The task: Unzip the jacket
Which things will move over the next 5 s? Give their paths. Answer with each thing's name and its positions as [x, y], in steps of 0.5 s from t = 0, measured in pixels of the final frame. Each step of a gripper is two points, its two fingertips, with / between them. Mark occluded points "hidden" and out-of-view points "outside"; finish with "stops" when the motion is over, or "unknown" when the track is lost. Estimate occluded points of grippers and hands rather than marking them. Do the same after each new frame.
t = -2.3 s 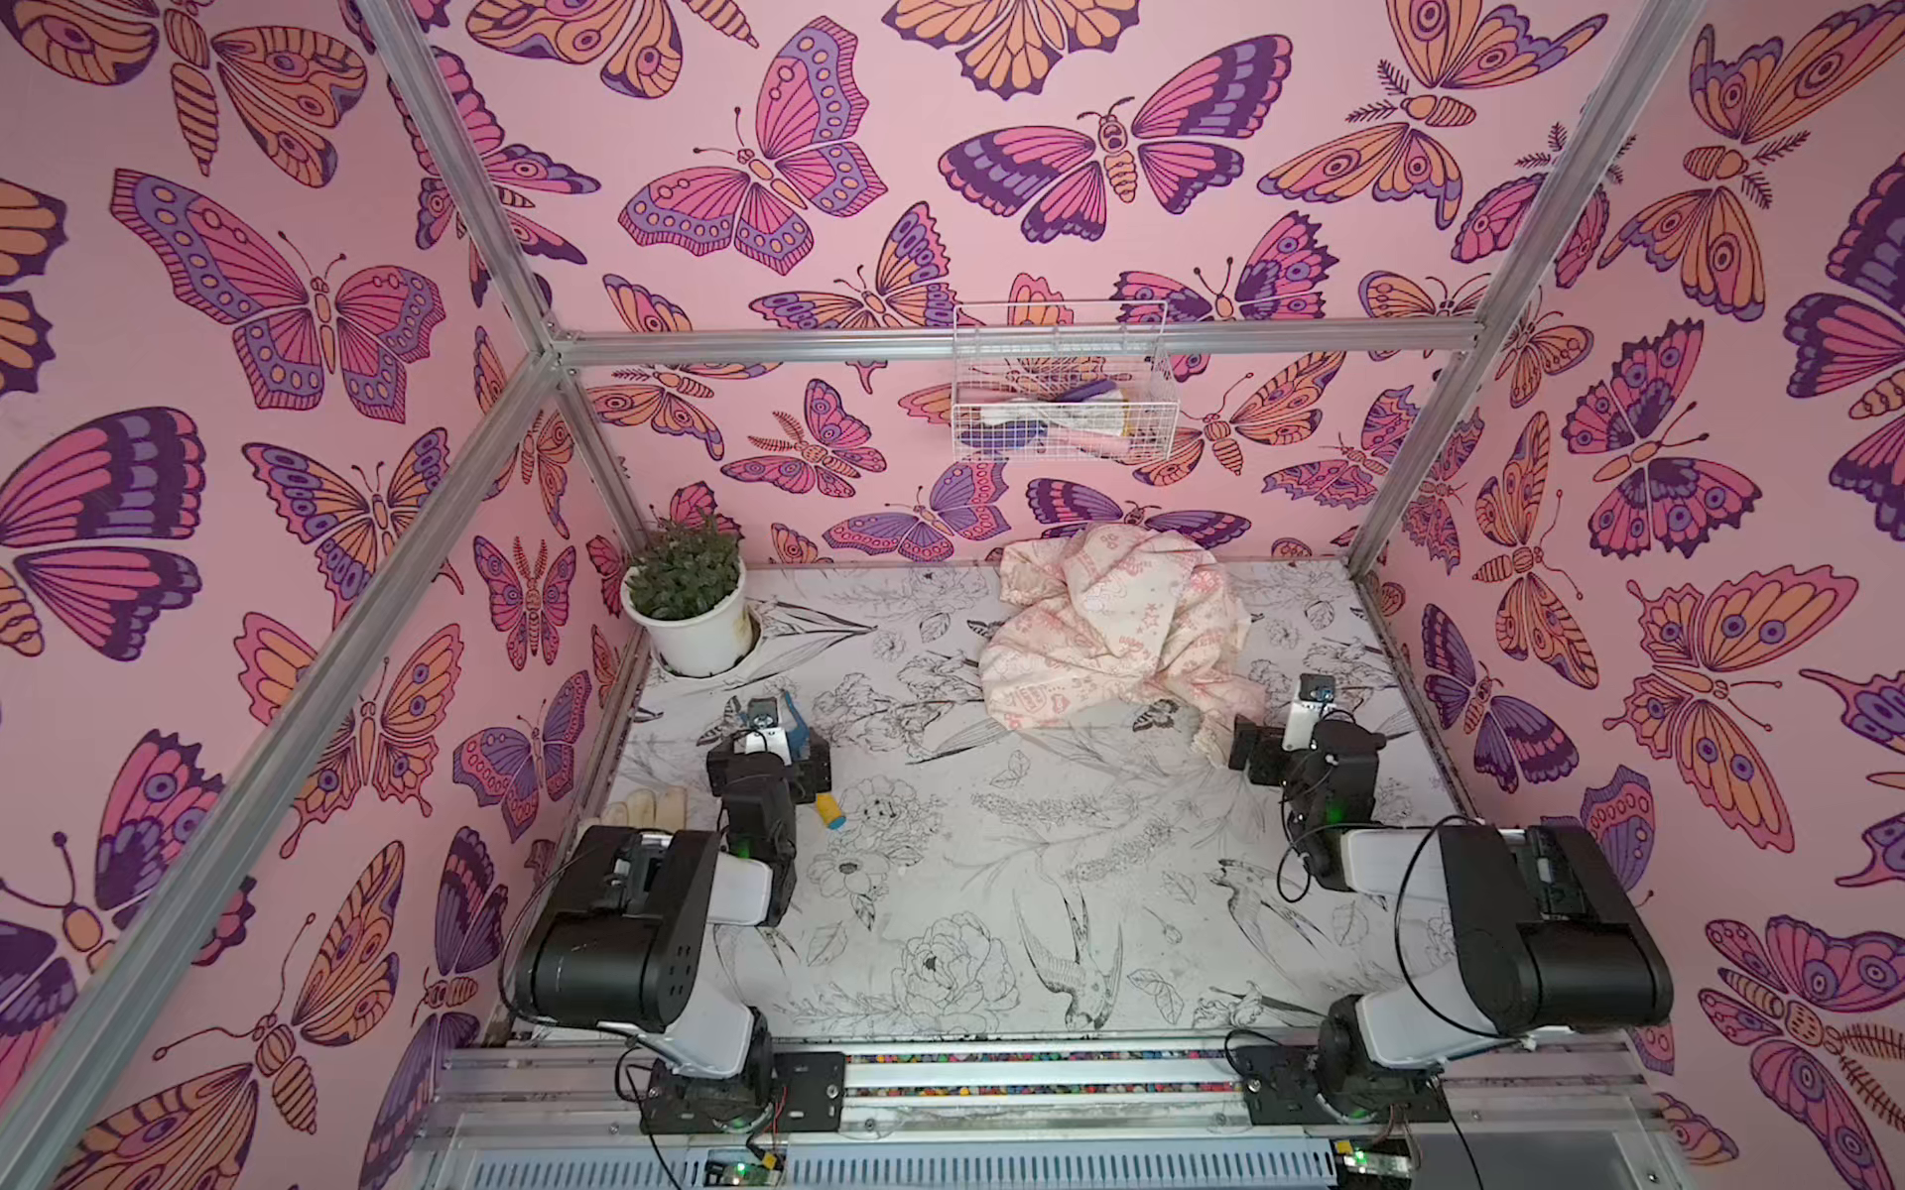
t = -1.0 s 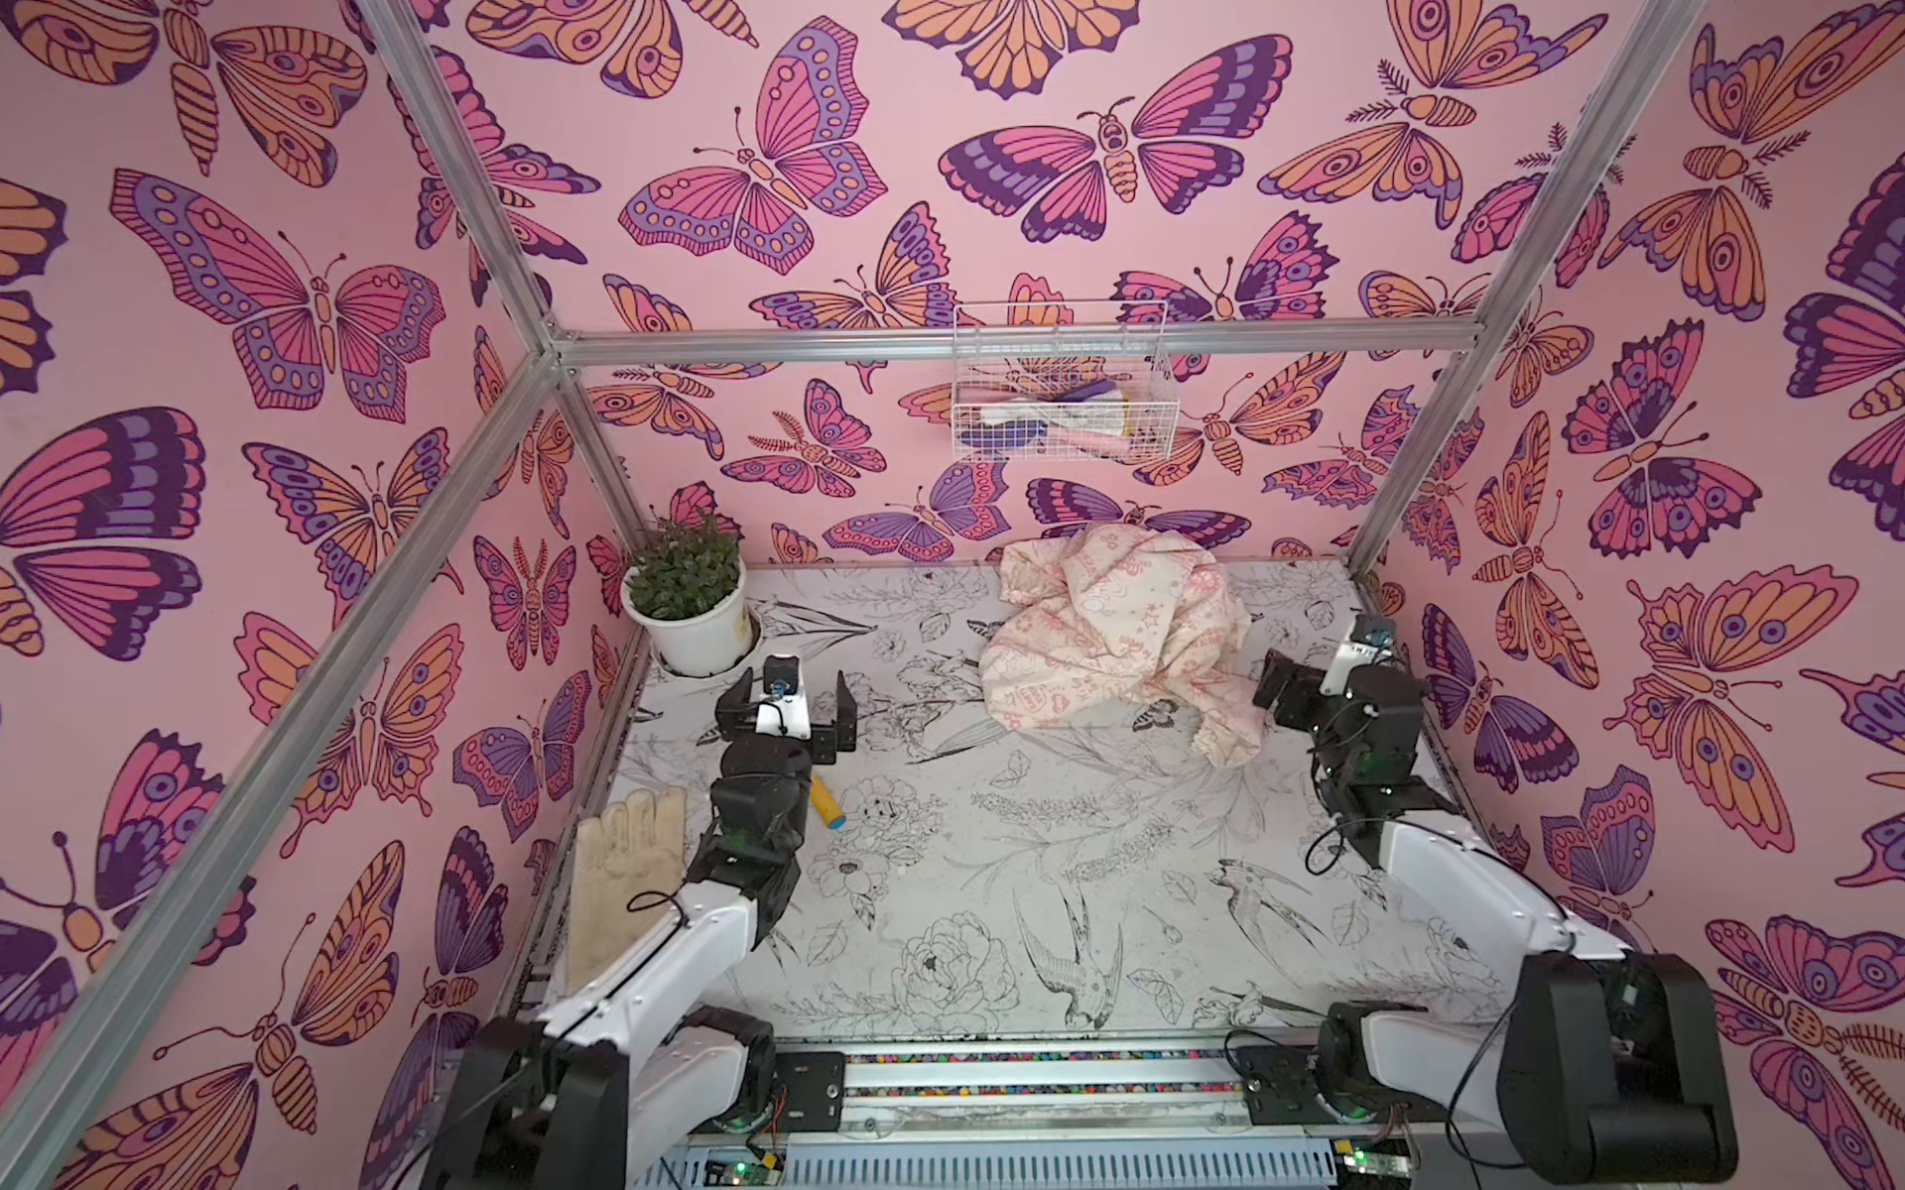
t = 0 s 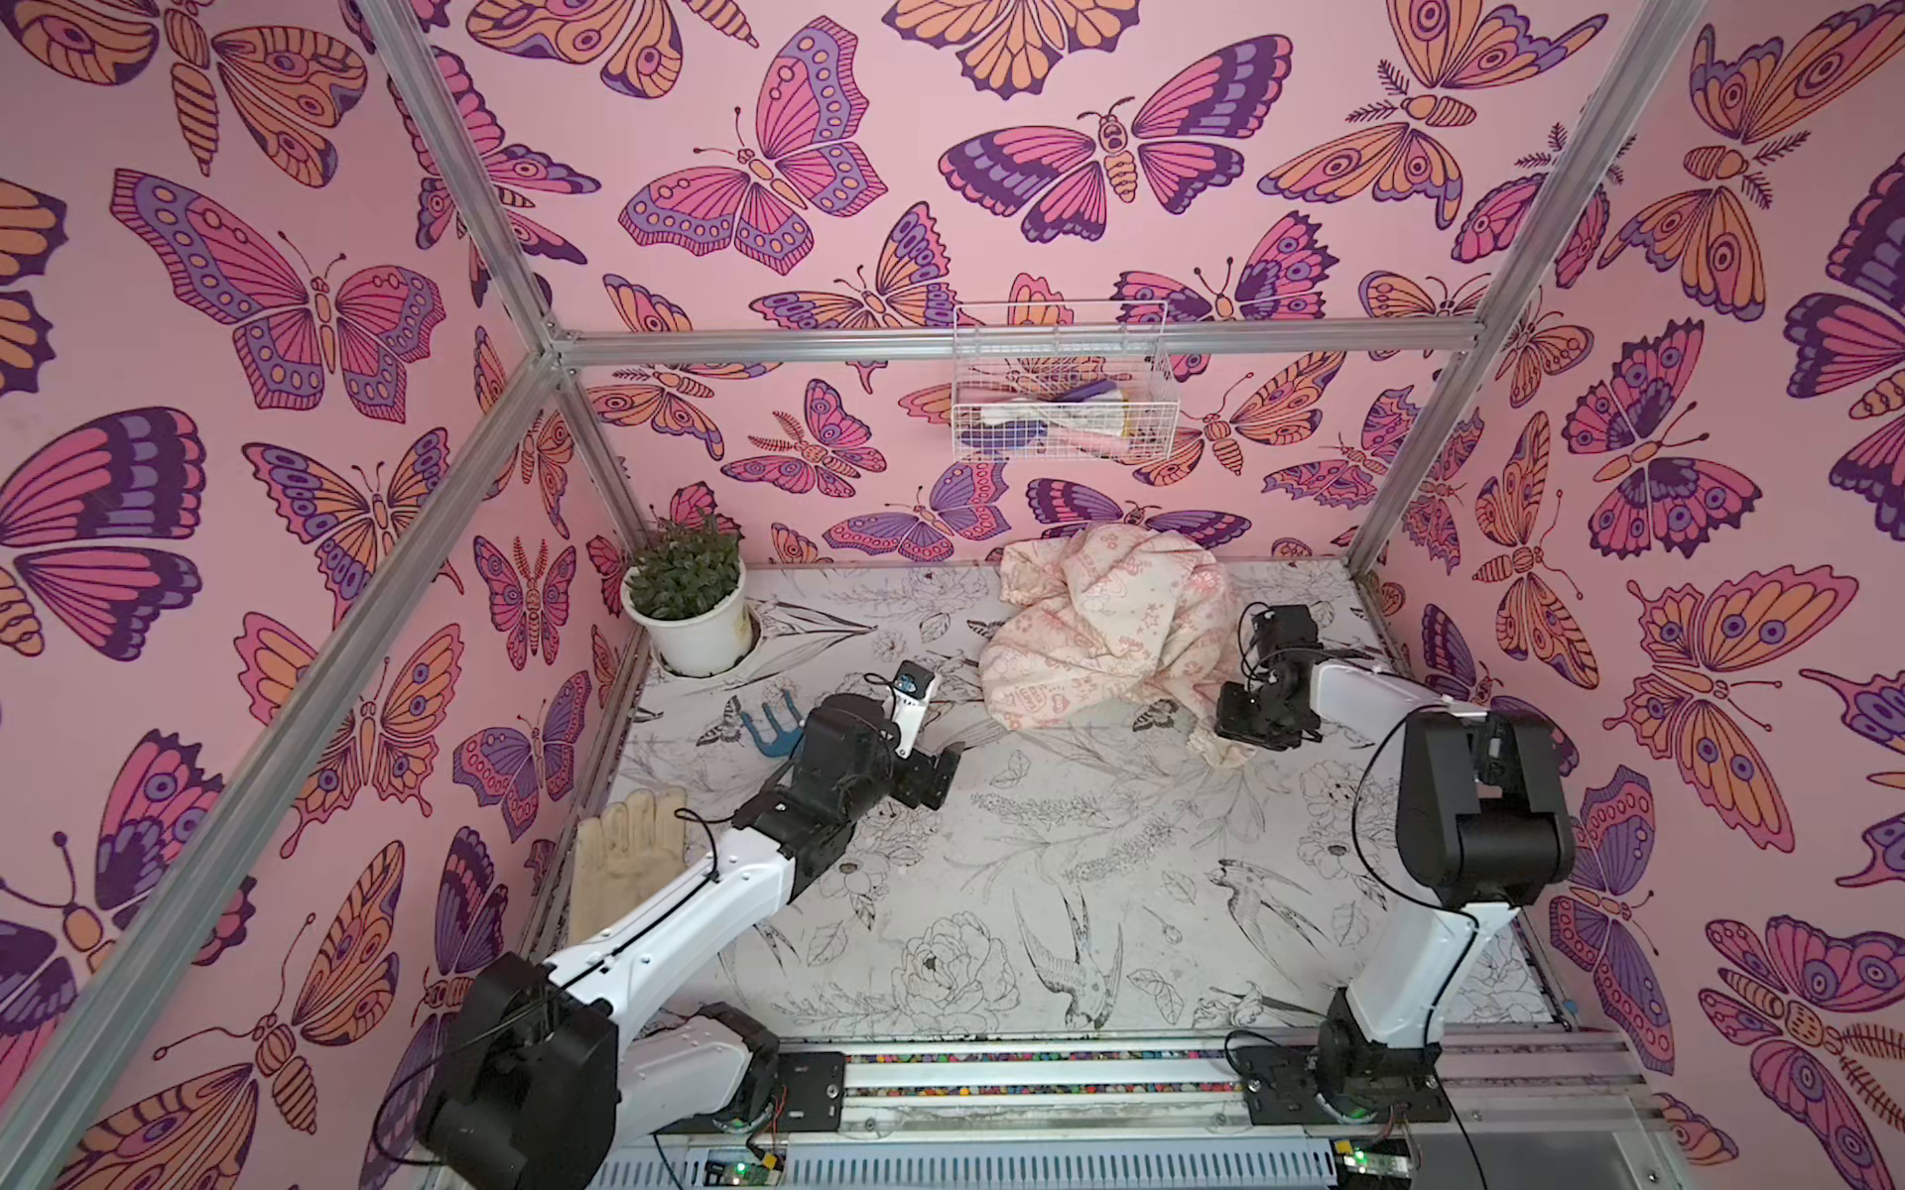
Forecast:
cream and pink hooded jacket: [1119, 631] [1118, 630] [1101, 649] [1083, 688] [1095, 707] [1108, 725] [1103, 744] [1085, 764] [1072, 779] stops
robot's left gripper: [895, 709]/[959, 744] [937, 708]/[998, 757] [1048, 662]/[1098, 731] [1086, 660]/[1130, 734] [1033, 711]/[1077, 765] [975, 659]/[985, 665] [860, 609]/[863, 610] [977, 655]/[978, 657] [1053, 739]/[1084, 800] [962, 701]/[1024, 772] [838, 717]/[925, 739]
robot's right gripper: [1217, 729]/[1246, 736] [1249, 704]/[1251, 705] [1203, 644]/[1204, 644] [1217, 637]/[1218, 636] [1298, 622]/[1300, 621] [1325, 630]/[1327, 630] [1277, 653]/[1279, 653] [1274, 725]/[1321, 729] [1260, 721]/[1328, 730] [1134, 724]/[1189, 717] [1009, 725]/[1063, 692]

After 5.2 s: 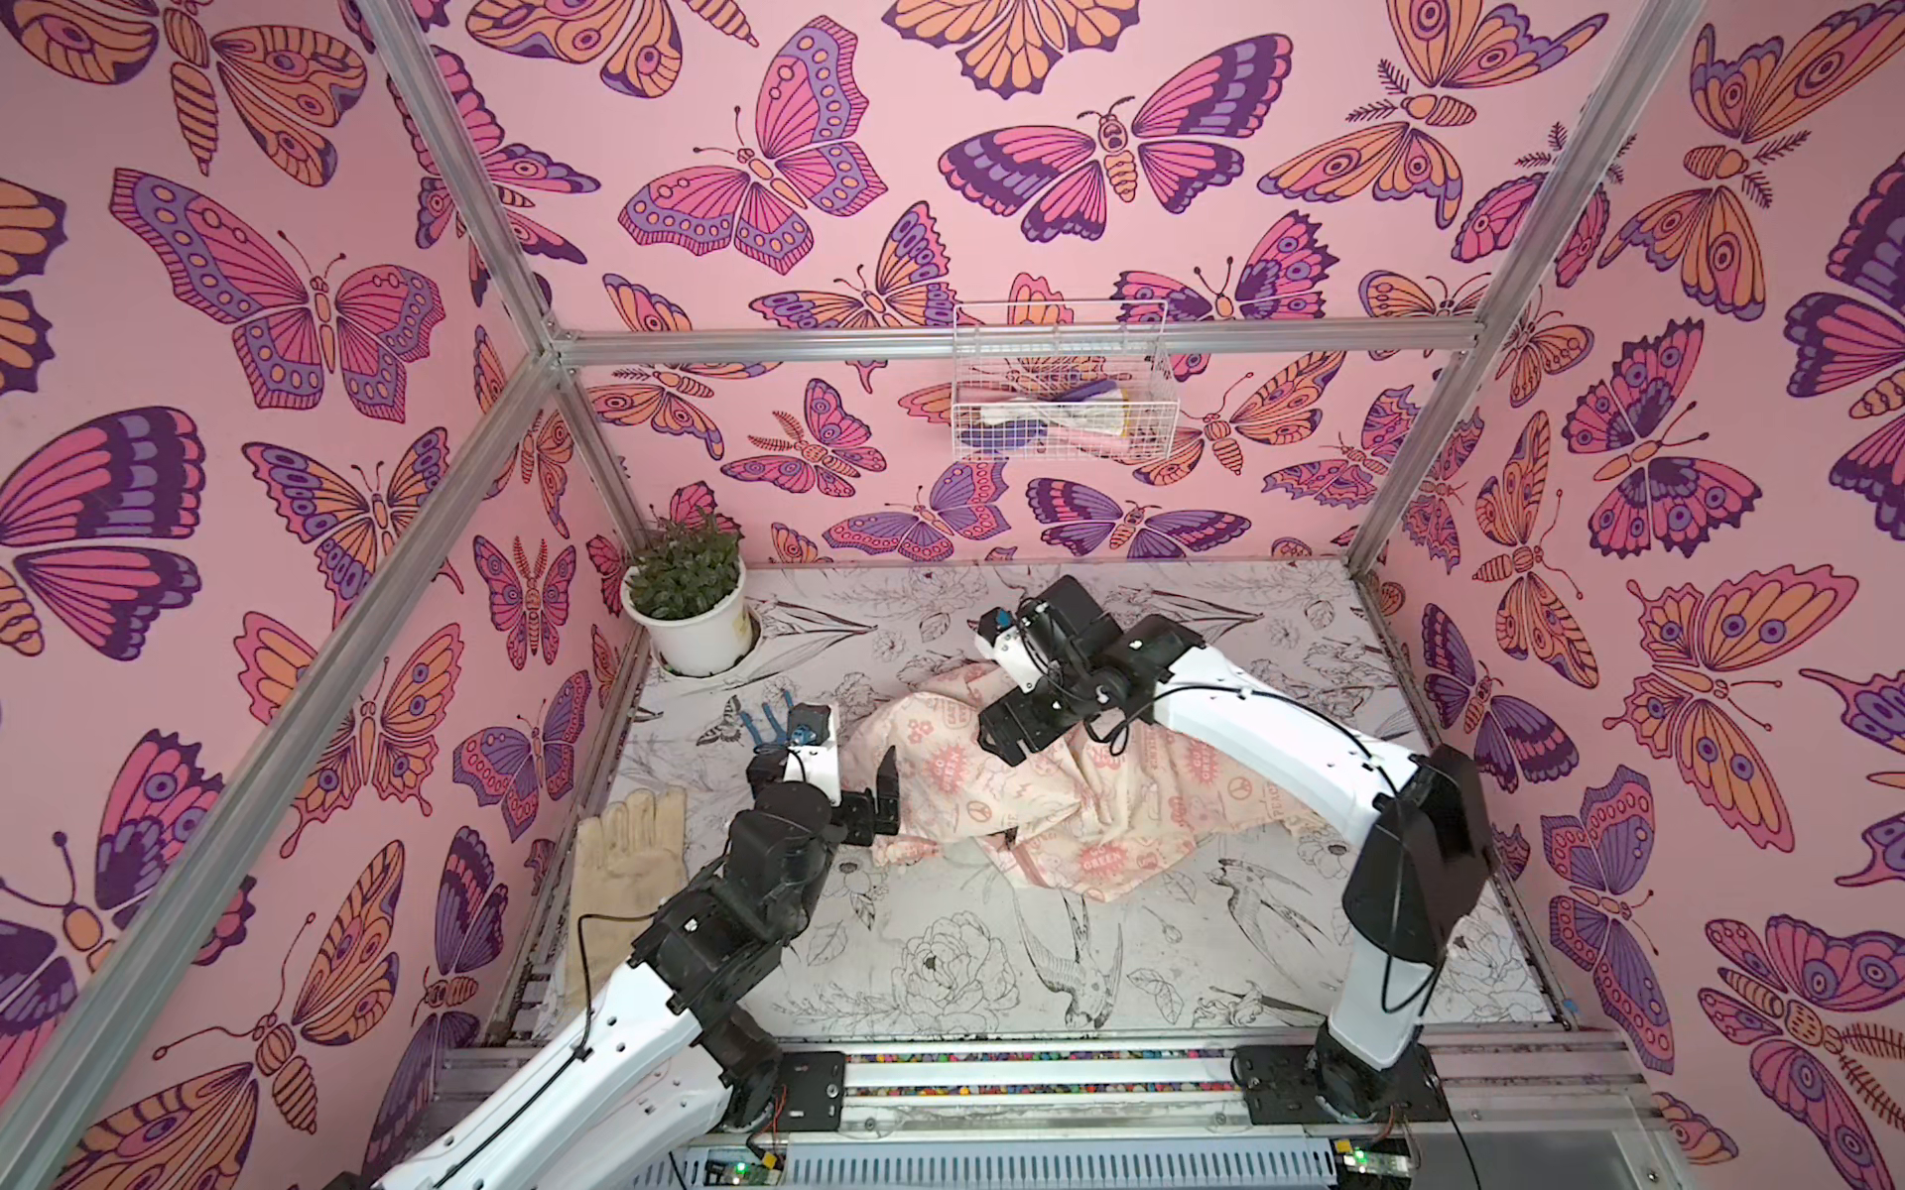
robot's left gripper: [800, 740]/[888, 748] [767, 765]/[855, 763] [843, 765]/[914, 789] [960, 770]/[1007, 815] [962, 774]/[1011, 781] [964, 792]/[1011, 788] [970, 804]/[1011, 796] [1004, 798]/[1007, 797] [989, 799]/[1018, 798] [869, 763]/[944, 767] [869, 803]/[938, 811]
robot's right gripper: [981, 743]/[1033, 705] [949, 754]/[966, 737] [1041, 660]/[1043, 659] [1122, 711]/[1172, 701] [1140, 735]/[1181, 737] [1034, 811]/[1080, 810] [1047, 807]/[1050, 807] [1059, 821]/[1060, 821] [1070, 822]/[1071, 822] [1141, 726]/[1164, 731] [1109, 667]/[1171, 658]

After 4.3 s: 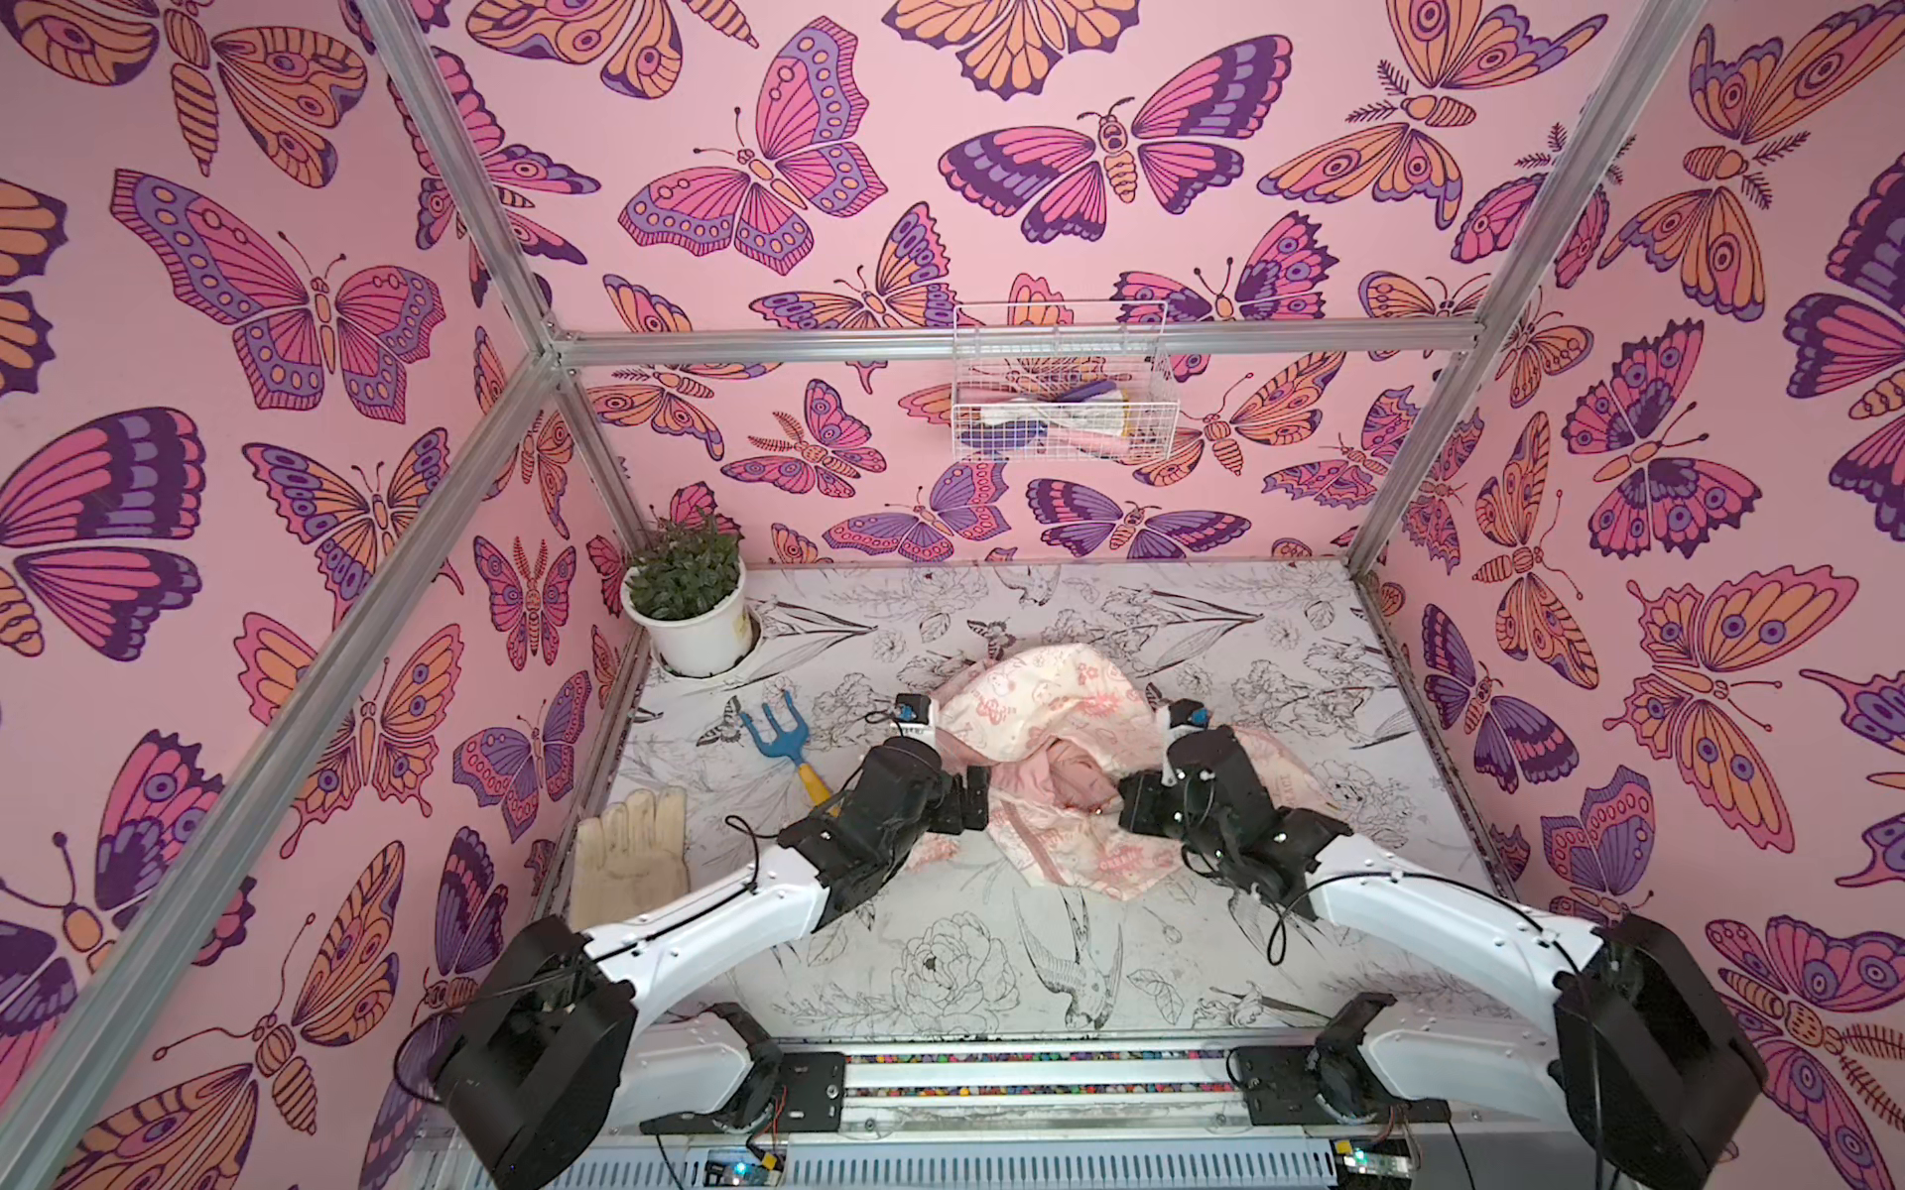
cream and pink hooded jacket: [1083, 768] [1095, 765] [1101, 765] [1094, 740] [1131, 687] [1143, 726] [1167, 723] [1175, 717] [1204, 675] [1274, 670] [1183, 769]
robot's left gripper: [913, 763]/[985, 769] [872, 784]/[941, 792] [848, 824]/[919, 826] [854, 818]/[875, 815] [755, 760]/[803, 751] [805, 770]/[882, 792] [942, 822]/[986, 881] [975, 807]/[1018, 848] [972, 776]/[974, 777] [744, 667]/[747, 669] [826, 709]/[828, 710]
robot's right gripper: [1120, 786]/[1121, 786] [1130, 708]/[1182, 709] [1076, 698]/[1132, 684] [1105, 638]/[1106, 638] [1257, 494]/[1259, 494] [1282, 584]/[1284, 584] [1308, 580]/[1310, 580] [1306, 565]/[1308, 565] [1336, 548]/[1338, 548] [1772, 380]/[1776, 379] [1379, 414]/[1381, 414]

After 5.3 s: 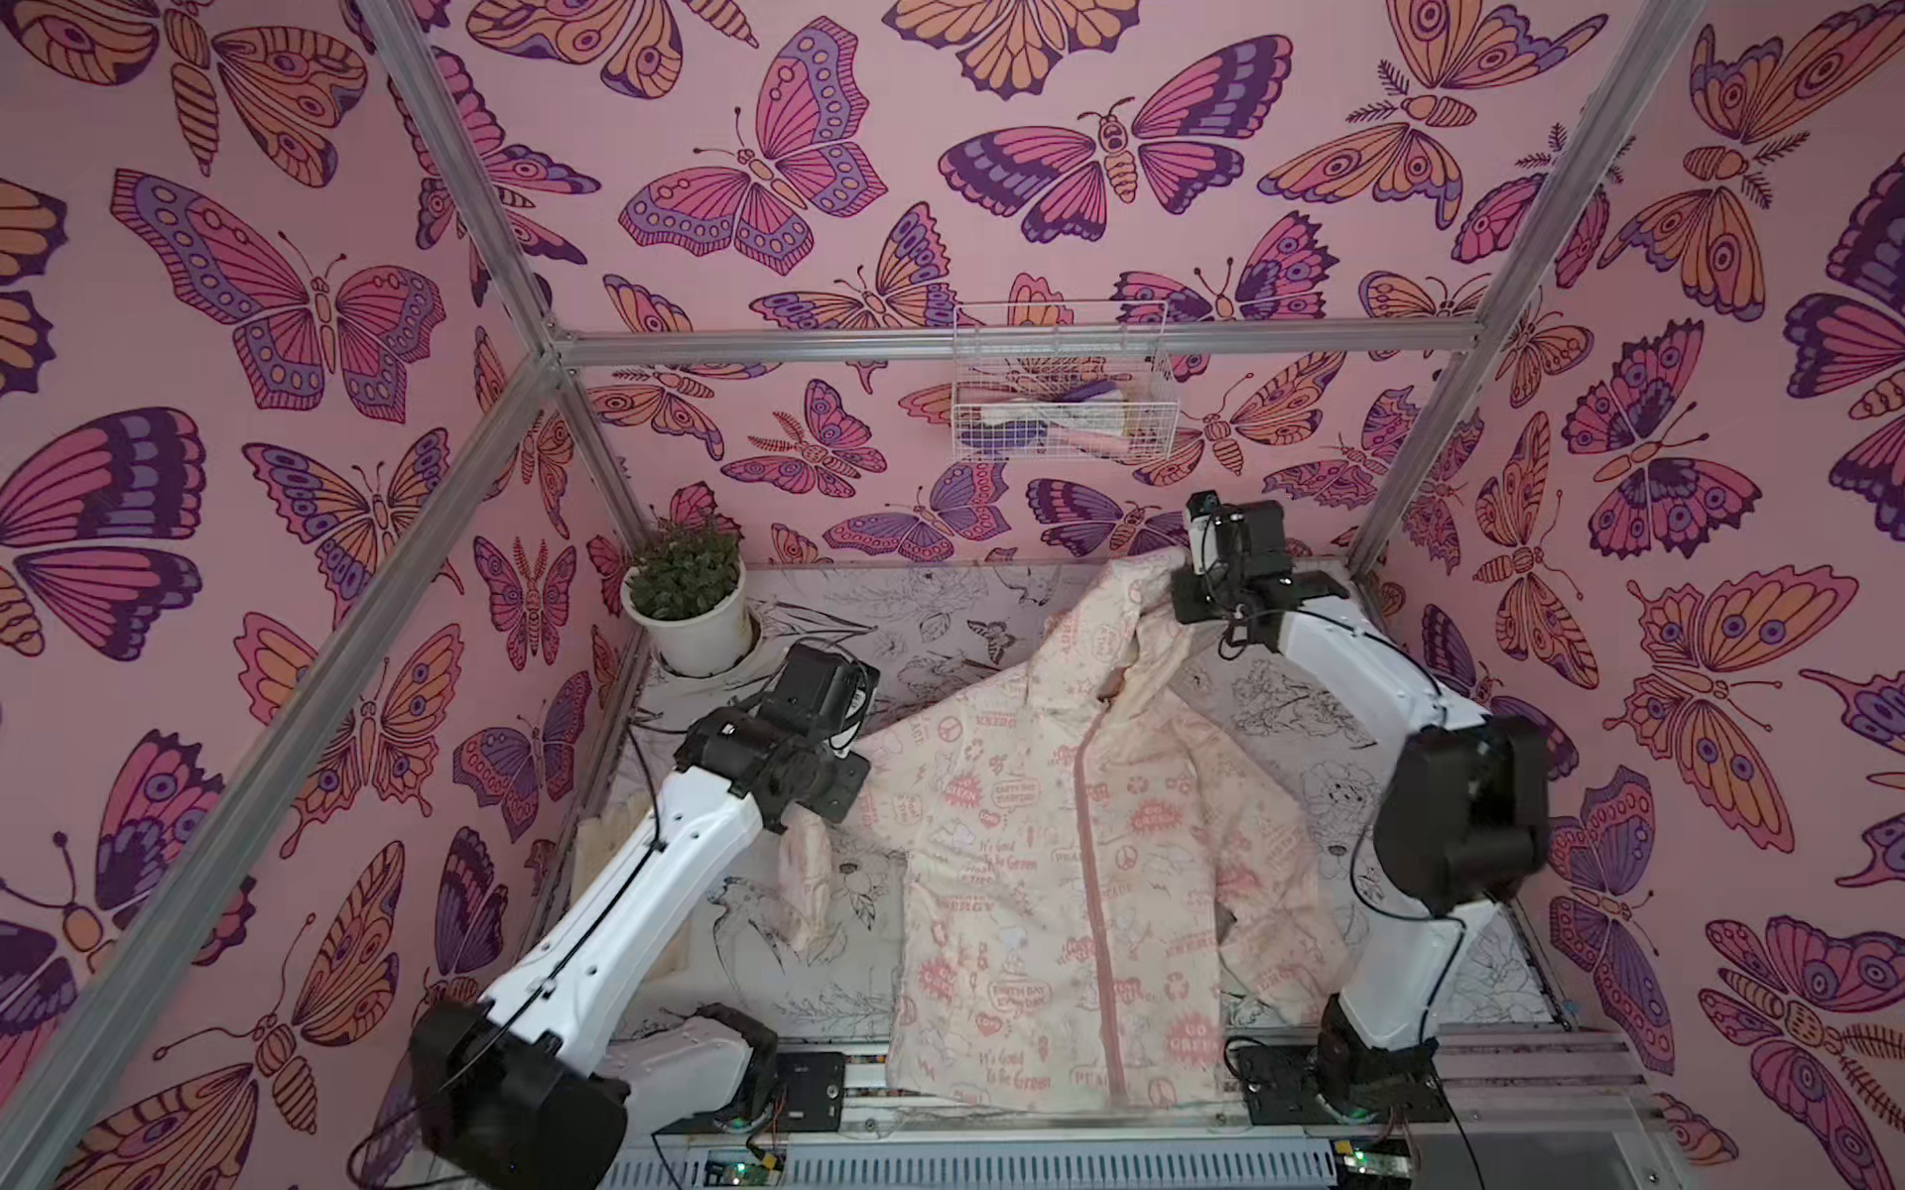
cream and pink hooded jacket: [1057, 854] [1043, 821] [1039, 813] [1039, 812] [1039, 812] [1039, 812] [1039, 812] [1039, 812] [1044, 811] stops
robot's left gripper: [824, 771]/[826, 772] [787, 746]/[806, 752] [705, 704]/[783, 720] [709, 714]/[795, 717] [829, 722]/[901, 741] [853, 749]/[918, 763] [852, 757]/[918, 770] [865, 752]/[931, 766] [862, 756]/[929, 770] [865, 762]/[931, 775] [886, 826]/[952, 836]
robot's right gripper: [1190, 581]/[1191, 581] [1131, 533]/[1163, 531] [1190, 582]/[1243, 594] [1294, 744]/[1348, 782] [1308, 856]/[1346, 889] [1326, 829]/[1327, 830] [1345, 781]/[1387, 828] [1287, 881]/[1332, 930] [1337, 873]/[1338, 875] [1379, 795]/[1426, 832] [1248, 859]/[1303, 889]

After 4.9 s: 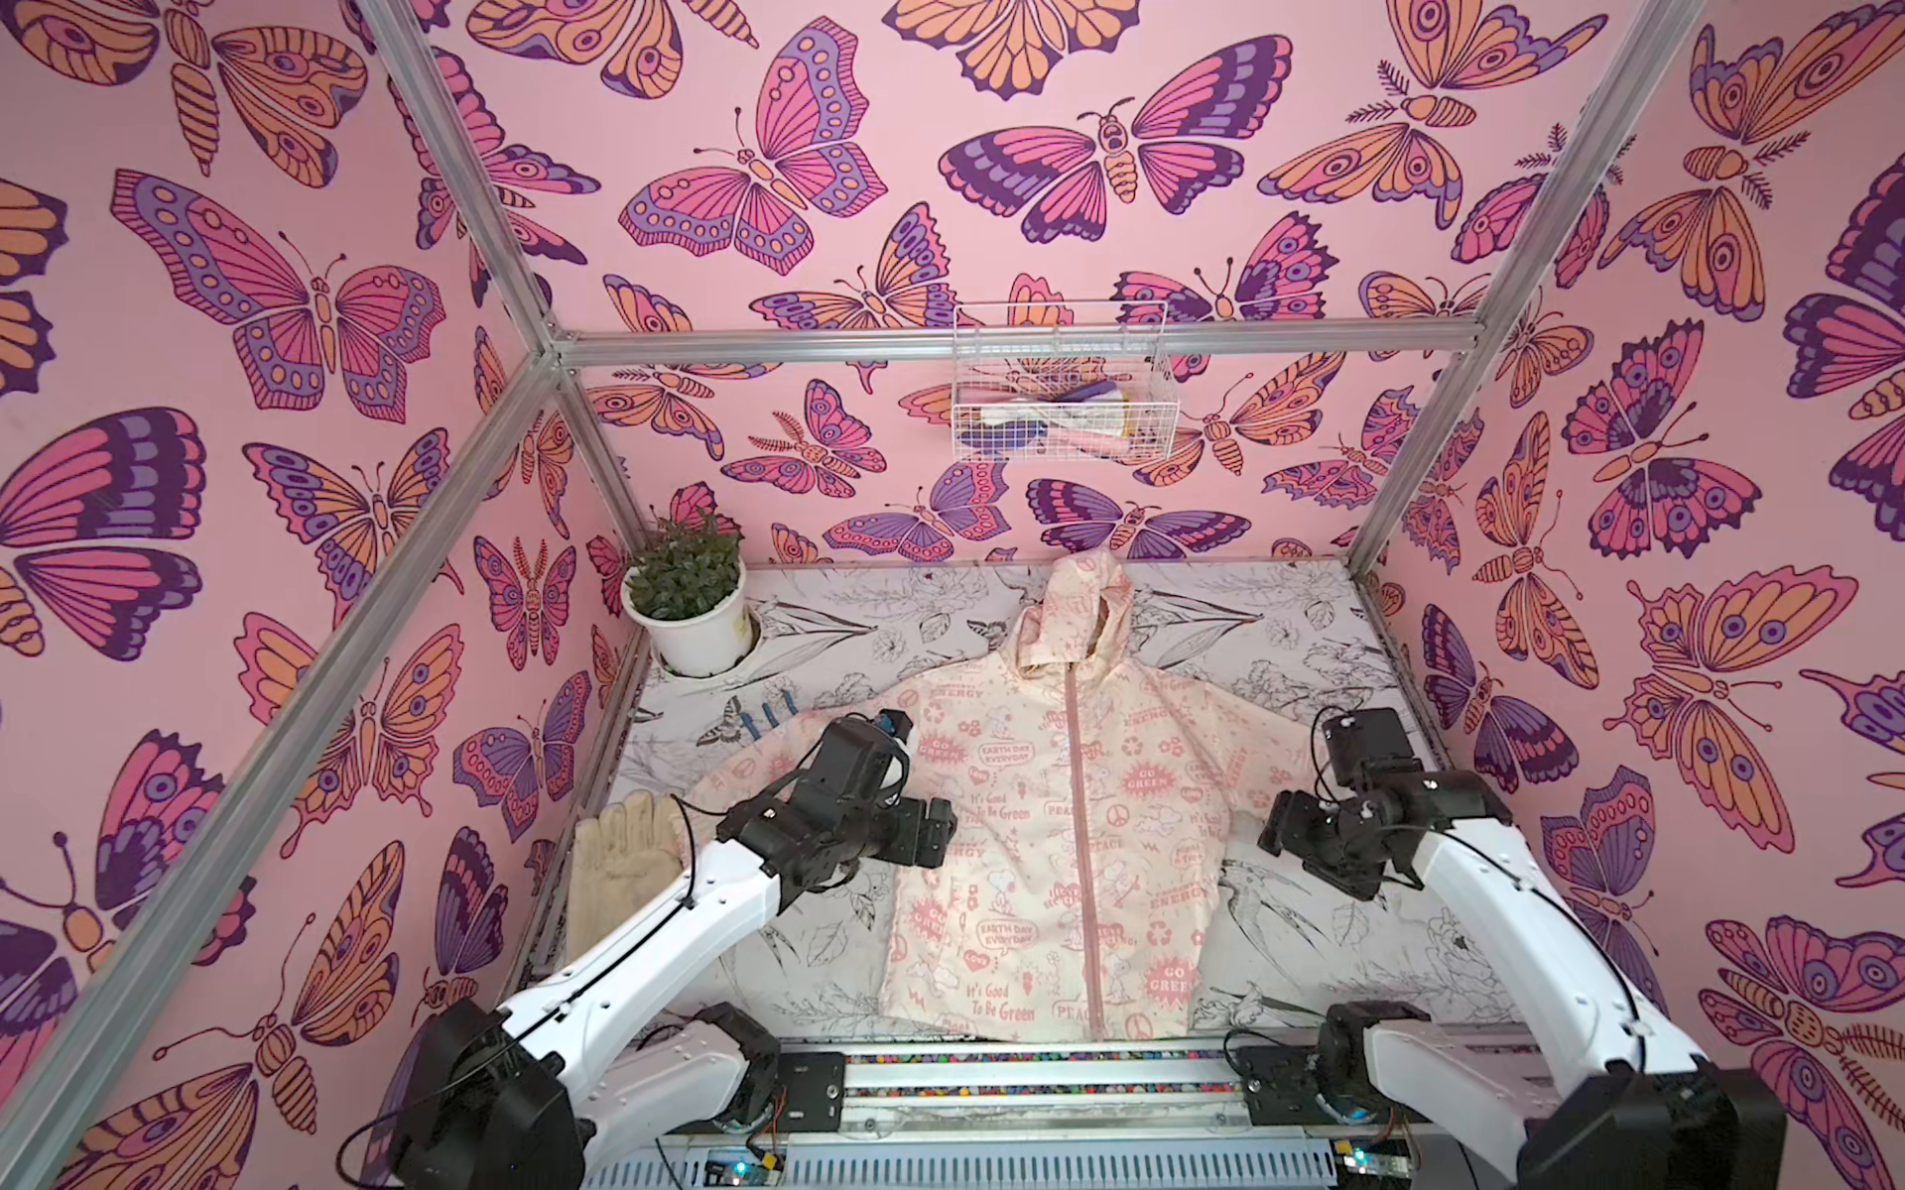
cream and pink hooded jacket: [1057, 809] [1057, 809] [1050, 793] [1027, 734] [1024, 729] [1024, 729] [1024, 729] [1039, 738] [1059, 757] [1049, 769] [1048, 773]
robot's left gripper: [884, 809]/[952, 823] [883, 918]/[946, 918] [889, 946]/[930, 944] [922, 830]/[924, 830] [904, 799]/[906, 799] [902, 810]/[904, 810] [898, 818]/[900, 817] [898, 814]/[899, 814] [899, 823]/[901, 823] [859, 836]/[869, 834] [829, 772]/[902, 765]
robot's right gripper: [1260, 841]/[1316, 871] [1192, 918]/[1236, 942] [1203, 913]/[1206, 913] [1119, 772]/[1151, 775] [1168, 758]/[1206, 770] [1134, 855]/[1161, 867] [1099, 840]/[1121, 848] [1166, 863]/[1167, 863] [1253, 942]/[1295, 964] [1198, 840]/[1228, 850] [1153, 844]/[1165, 848]

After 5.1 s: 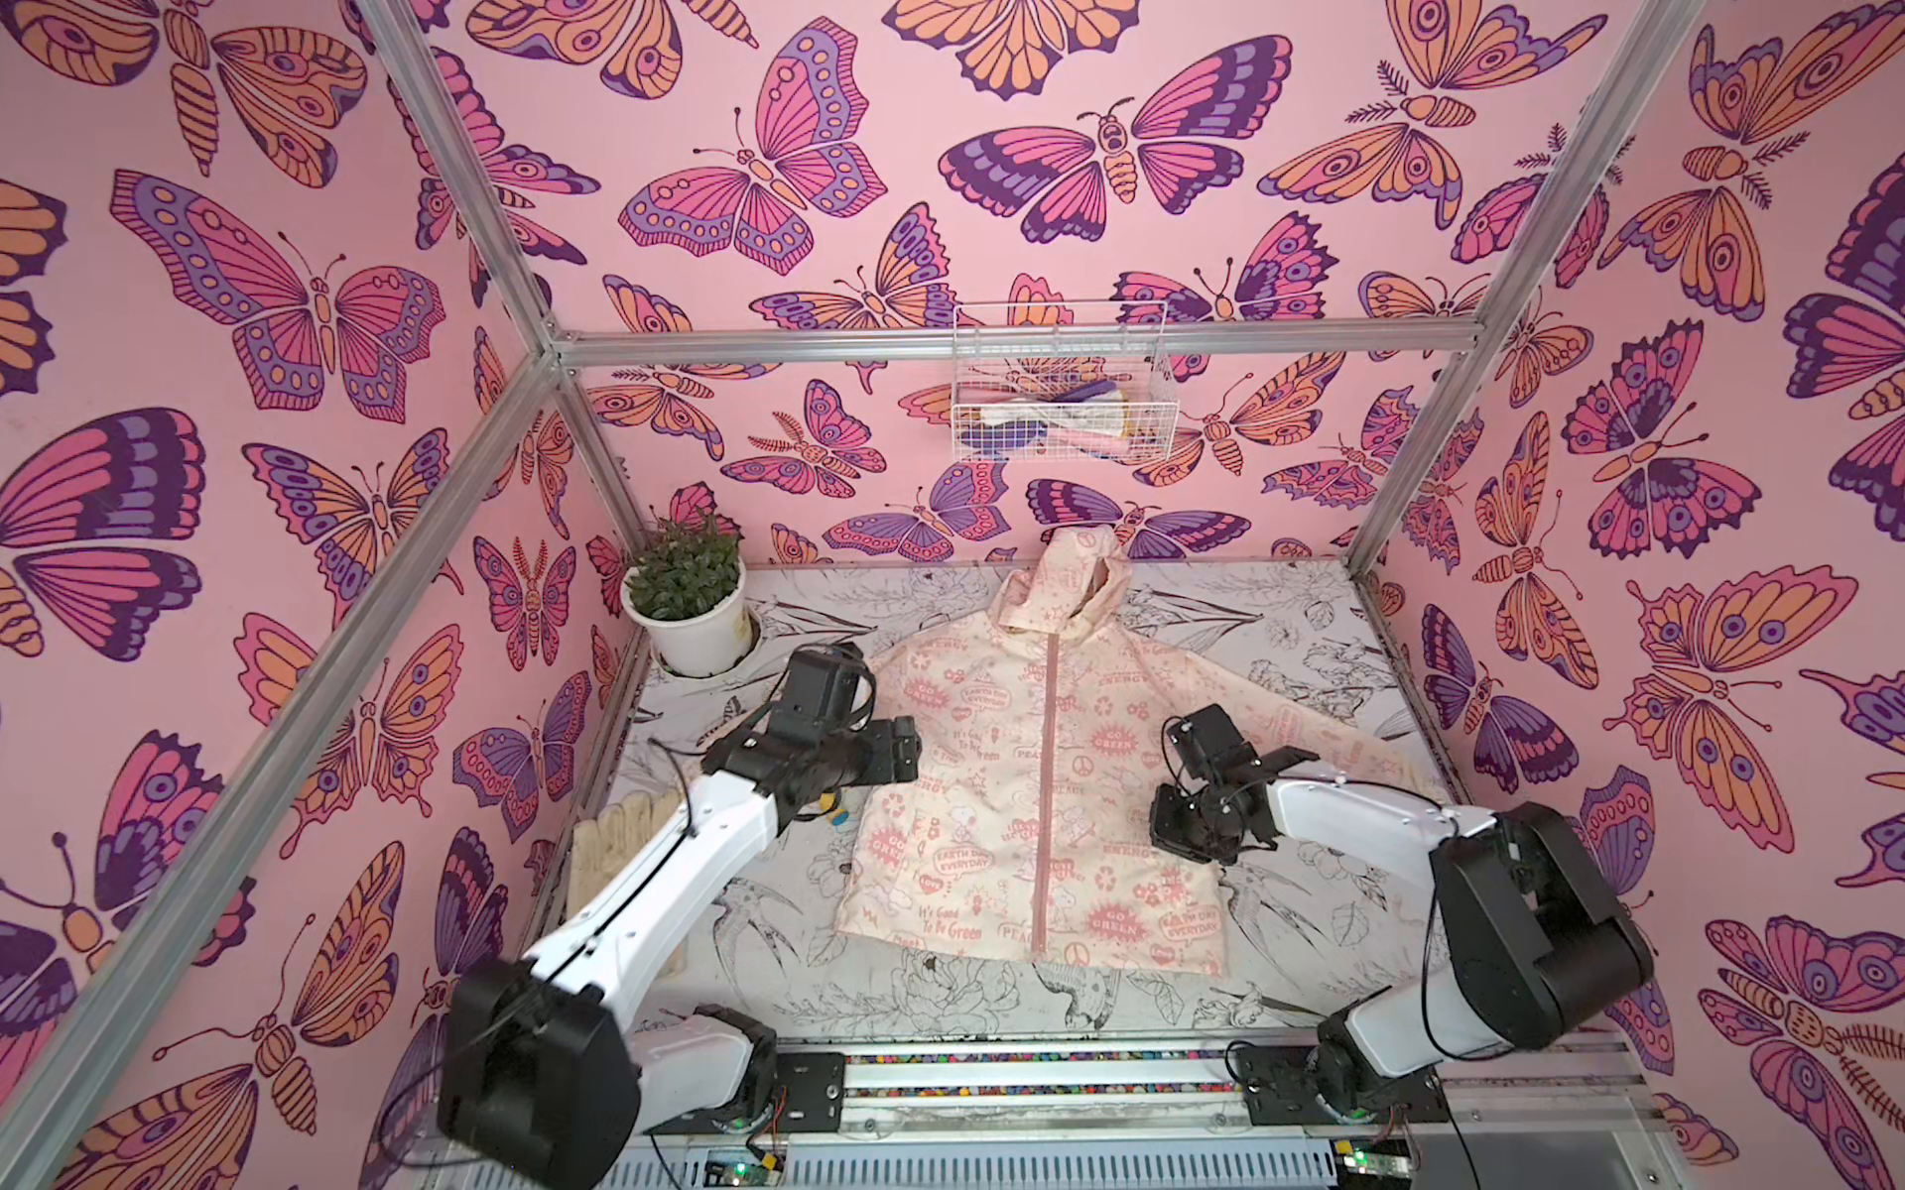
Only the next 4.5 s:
cream and pink hooded jacket: [1048, 773] [1048, 773] [1048, 773] [1048, 774] [1051, 789] [1057, 848] stops
robot's left gripper: [852, 749]/[917, 744] [942, 697]/[987, 702] [886, 711]/[930, 711] [875, 763]/[922, 757] [897, 792]/[911, 789] [905, 807]/[924, 807] [1001, 630]/[1057, 648] [1054, 643]/[1091, 652] [1021, 621]/[1023, 621] [965, 638]/[1020, 640]
robot's right gripper: [1154, 844]/[1165, 848] [1190, 853]/[1235, 872] [1152, 715]/[1201, 722] [1146, 738]/[1185, 739] [1178, 766]/[1179, 766] [1179, 772]/[1214, 775] [1162, 659]/[1204, 666] [1176, 663]/[1214, 671] [1135, 653]/[1167, 658] [1111, 598]/[1145, 596]

